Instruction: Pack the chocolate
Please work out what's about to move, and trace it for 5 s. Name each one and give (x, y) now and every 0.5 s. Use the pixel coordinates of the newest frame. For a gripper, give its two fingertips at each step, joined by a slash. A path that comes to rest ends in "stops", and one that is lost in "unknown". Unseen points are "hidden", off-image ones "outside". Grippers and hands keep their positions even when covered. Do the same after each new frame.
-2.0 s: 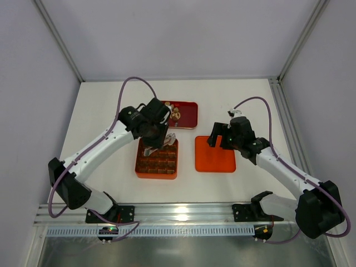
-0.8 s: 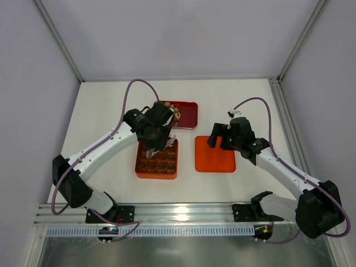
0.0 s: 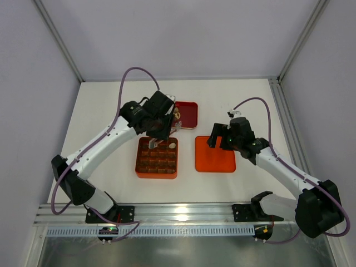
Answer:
metal tongs: (165, 135) (168, 119) (168, 118) (169, 120) (169, 121) (168, 121) (168, 122) (168, 119) (167, 114) (163, 115) (156, 121)
robot's left gripper: (160, 136)/(168, 138) (165, 121)/(172, 123) (166, 123)/(173, 124) (166, 124)/(172, 126) (166, 125)/(172, 126) (165, 125)/(172, 127) (165, 126)/(172, 128) (166, 126)/(171, 128) (167, 120)/(172, 121) (165, 119)/(170, 120) (156, 124)/(161, 125)

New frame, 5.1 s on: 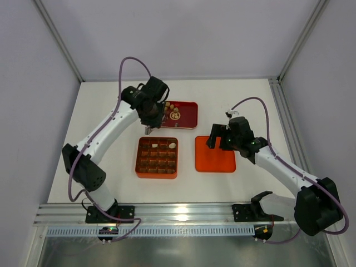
metal tongs: (155, 122) (143, 140) (137, 152) (136, 154) (135, 157) (136, 155) (139, 148) (152, 123) (155, 116) stops
dark chocolate piece: hidden (152, 133) (148, 140) (147, 143) (146, 146) stops
robot's left gripper: (153, 126)/(158, 127) (140, 141)/(146, 142) (130, 159)/(136, 160) (129, 162)/(135, 162) (130, 160)/(137, 161) (129, 160)/(137, 161) (133, 151)/(140, 152) (148, 126)/(155, 127) (153, 118)/(159, 119) stops

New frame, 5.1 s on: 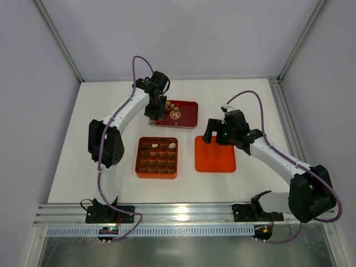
metal tongs: (156, 117) (156, 116) (156, 114) (151, 117) (141, 131) (140, 155) (141, 158) (141, 159) (143, 149) (150, 129) (154, 119)
brown chocolate piece: hidden hidden hidden hidden (152, 121) (154, 144) (154, 149) (154, 152) stops
robot's left gripper: (153, 119)/(159, 120) (154, 119)/(159, 119) (155, 115)/(159, 115) (151, 116)/(155, 116) (139, 133)/(143, 134) (138, 157)/(142, 158) (140, 160)/(144, 161) (137, 161)/(143, 162) (138, 154)/(145, 155) (147, 128)/(155, 129) (151, 123)/(158, 124)

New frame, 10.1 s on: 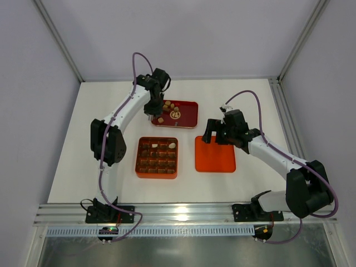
metal tongs: (154, 113) (153, 113) (152, 112) (152, 112) (151, 114) (151, 120) (149, 131) (149, 144) (148, 152) (148, 156) (150, 156)
dark chocolate piece: hidden hidden hidden hidden hidden hidden (159, 124) (162, 134) (160, 142) (161, 147) (164, 147)
robot's left gripper: (152, 117)/(156, 117) (152, 115)/(156, 116) (151, 115)/(155, 115) (152, 115)/(156, 116) (150, 118)/(155, 118) (149, 123)/(153, 124) (148, 133)/(152, 133) (146, 146)/(151, 147) (146, 155)/(150, 156) (147, 160)/(152, 161) (146, 158)/(152, 159)

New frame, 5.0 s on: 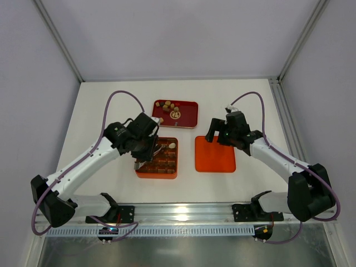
metal tongs: (150, 156) (150, 156) (149, 152) (133, 117) (119, 113) (119, 119) stops
robot's left gripper: (147, 158)/(152, 160) (146, 158)/(152, 159) (146, 152)/(153, 154) (130, 122)/(136, 121) (117, 113)/(124, 111) (114, 124)/(125, 120) (111, 124)/(127, 120) (106, 107)/(123, 101) (141, 121)/(159, 118) (182, 144)/(194, 144) (191, 153)/(199, 154)
robot's right gripper: (206, 138)/(223, 141) (206, 138)/(223, 141) (206, 138)/(223, 141) (205, 139)/(222, 141) (204, 138)/(221, 139) (205, 138)/(221, 140) (205, 139)/(222, 141) (207, 136)/(224, 138) (224, 136)/(241, 141) (227, 141)/(244, 148) (229, 140)/(246, 146)

